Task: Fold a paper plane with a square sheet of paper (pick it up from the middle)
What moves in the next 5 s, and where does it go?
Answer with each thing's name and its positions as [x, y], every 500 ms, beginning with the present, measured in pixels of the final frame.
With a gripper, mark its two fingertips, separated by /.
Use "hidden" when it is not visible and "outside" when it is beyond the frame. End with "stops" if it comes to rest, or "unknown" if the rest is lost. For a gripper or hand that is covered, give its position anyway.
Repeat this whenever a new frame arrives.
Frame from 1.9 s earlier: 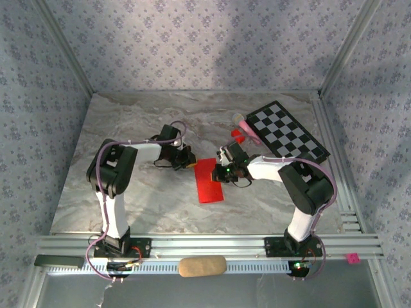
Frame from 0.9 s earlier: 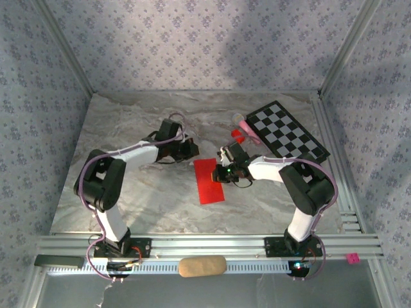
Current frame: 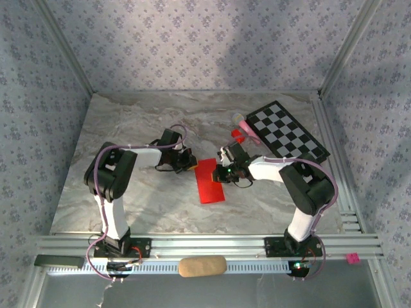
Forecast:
robot's left gripper: [196, 165]/[197, 165] [194, 161]/[195, 161] [193, 159]/[193, 159] [202, 161]/[203, 161] [200, 177]/[200, 177] [199, 177]/[199, 177] [204, 183]/[204, 183] [201, 183]/[201, 183] [204, 188]/[204, 187] [199, 191]/[199, 190] [208, 198]/[208, 197]

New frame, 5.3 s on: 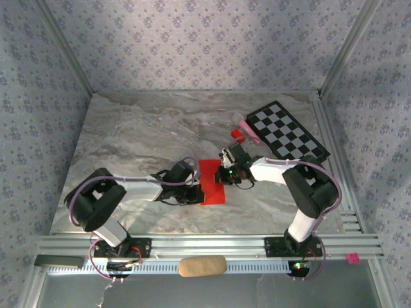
robot's left gripper: [204, 201]/[204, 201] [196, 168]/[196, 168] [205, 162]/[206, 162] [204, 167]/[204, 166] [204, 166]/[205, 166] [204, 166]/[205, 166] [205, 166]/[205, 166] [205, 166]/[206, 165] [205, 163]/[208, 162] [196, 155]/[206, 153] [180, 163]/[190, 163]
robot's right gripper: [217, 180]/[217, 180] [221, 166]/[228, 167] [228, 187]/[234, 190] [222, 194]/[229, 197] [219, 196]/[227, 200] [221, 196]/[228, 200] [217, 191]/[223, 195] [217, 187]/[222, 191] [219, 187]/[221, 188] [219, 182]/[219, 183] [217, 182]/[218, 183]

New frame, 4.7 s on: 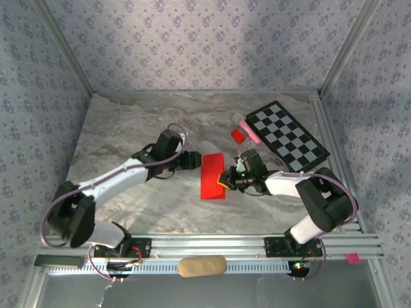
robot's left gripper: [190, 160]/[200, 160] [176, 165]/[186, 166] [178, 165]/[188, 168] [181, 168]/[191, 172] [186, 168]/[195, 173] [195, 176]/[203, 183] [200, 174]/[207, 183] [210, 184]/[216, 196] [211, 182]/[217, 193] [214, 184]/[217, 189] [215, 187]/[216, 187]
robot's right gripper: [218, 181]/[219, 182] [215, 183]/[217, 184] [215, 184]/[217, 185] [214, 186]/[217, 188] [213, 182]/[216, 184] [218, 176]/[220, 177] [218, 174]/[218, 175] [216, 171]/[218, 173] stops

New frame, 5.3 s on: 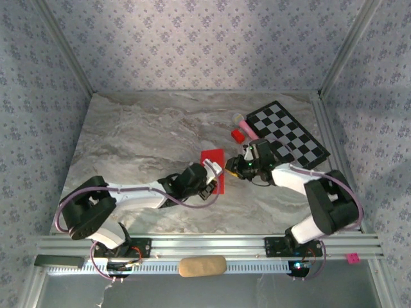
robot's right gripper: [225, 167]/[228, 170] [234, 175]/[235, 176] [223, 188]/[223, 188] [224, 190]/[224, 190] [225, 189]/[225, 189] [226, 190]/[226, 190] [226, 190]/[226, 190] [225, 190]/[225, 190] [225, 190]/[225, 190] [221, 185]/[221, 185] [222, 188]/[222, 188]

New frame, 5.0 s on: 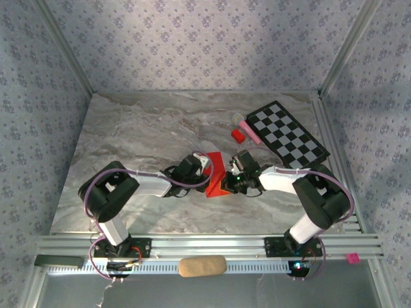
robot's right gripper: [222, 188]/[222, 188] [222, 188]/[222, 188] [222, 188]/[222, 188] [222, 188]/[222, 188] [222, 187]/[223, 187] [215, 177]/[216, 177] [213, 178]/[213, 178] [214, 181]/[214, 181] [215, 171]/[215, 171] [219, 174]/[219, 174] [221, 172]/[221, 172]

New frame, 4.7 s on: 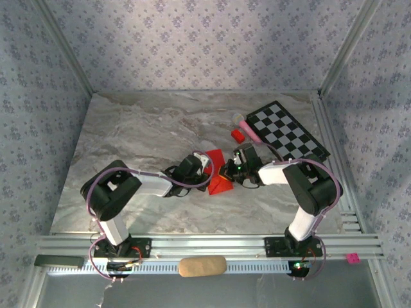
robot's left gripper: [209, 179]/[209, 179] [209, 179]/[209, 179] [209, 179]/[209, 179] [209, 179]/[209, 179] [209, 179]/[209, 179] [201, 176]/[206, 177] [214, 177]/[214, 177] [217, 187]/[218, 187] [216, 188]/[216, 188] [215, 189]/[215, 189] [214, 191]/[214, 191]

